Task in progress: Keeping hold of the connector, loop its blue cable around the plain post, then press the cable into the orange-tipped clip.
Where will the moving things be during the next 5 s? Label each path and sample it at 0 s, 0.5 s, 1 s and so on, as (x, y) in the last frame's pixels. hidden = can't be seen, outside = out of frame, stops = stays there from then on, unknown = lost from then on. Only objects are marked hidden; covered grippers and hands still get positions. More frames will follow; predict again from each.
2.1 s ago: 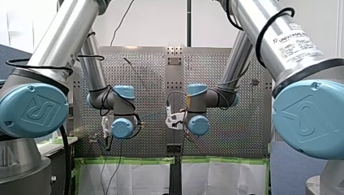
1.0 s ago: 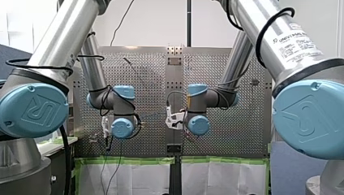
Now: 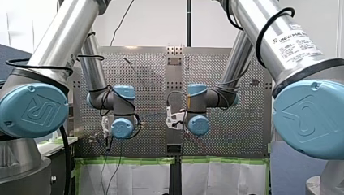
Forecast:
blue cable with connector: (125, 148) (125, 148) (125, 148) (125, 148) (125, 149) (124, 149) (124, 150) (123, 151) (123, 148) (122, 140) (120, 132)
robot's left gripper: (135, 119) (135, 119) (135, 119) (135, 119) (135, 119) (135, 119) (134, 119) (133, 124) (136, 120) (135, 104) (129, 85)
robot's right gripper: (184, 115) (184, 115) (184, 115) (184, 115) (184, 115) (184, 128) (185, 131) (185, 131) (179, 126) (174, 101) (177, 76)

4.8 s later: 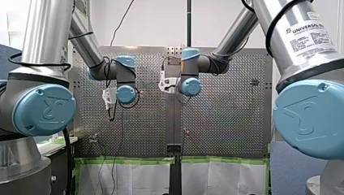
blue cable with connector: (122, 135) (117, 128) (114, 120) (113, 114) (111, 111) (110, 107) (110, 107) (110, 109) (110, 110) (112, 111) (115, 109)
robot's left gripper: (132, 93) (124, 75) (119, 54) (120, 47) (115, 49) (113, 48) (110, 55) (111, 58) (112, 63) (114, 71) (115, 74)
robot's right gripper: (175, 84) (180, 63) (177, 62) (171, 57) (171, 50) (168, 53) (168, 57) (168, 60) (169, 63) (168, 78) (165, 88)

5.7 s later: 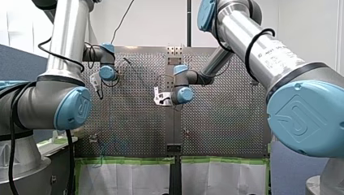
blue cable with connector: (118, 108) (122, 106) (127, 105) (134, 109) (137, 108) (139, 107) (139, 106) (140, 105) stops
robot's right gripper: (164, 101) (165, 119) (170, 136) (181, 162) (194, 171) (203, 170) (205, 169) (208, 159) (212, 161) (214, 145) (216, 146)

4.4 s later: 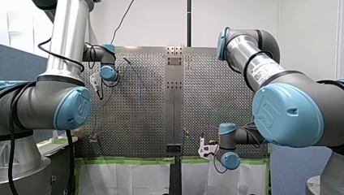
robot's left gripper: (114, 77) (112, 78) (113, 78) (117, 76) (119, 75) (120, 74) (116, 69) (108, 61) (109, 39) (119, 49) (120, 49)

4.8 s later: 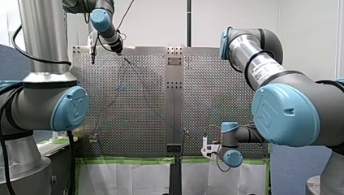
robot's left gripper: (119, 50) (121, 49) (119, 52) (117, 52) (118, 52) (119, 52) (121, 51) (128, 53) (133, 58) (137, 63) (136, 66)

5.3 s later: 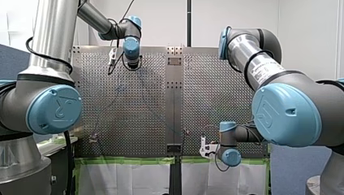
robot's left gripper: (134, 65) (140, 67) (145, 67) (146, 72) (143, 79) (144, 93) (144, 99) (148, 111) (153, 116) (161, 131) (167, 147)

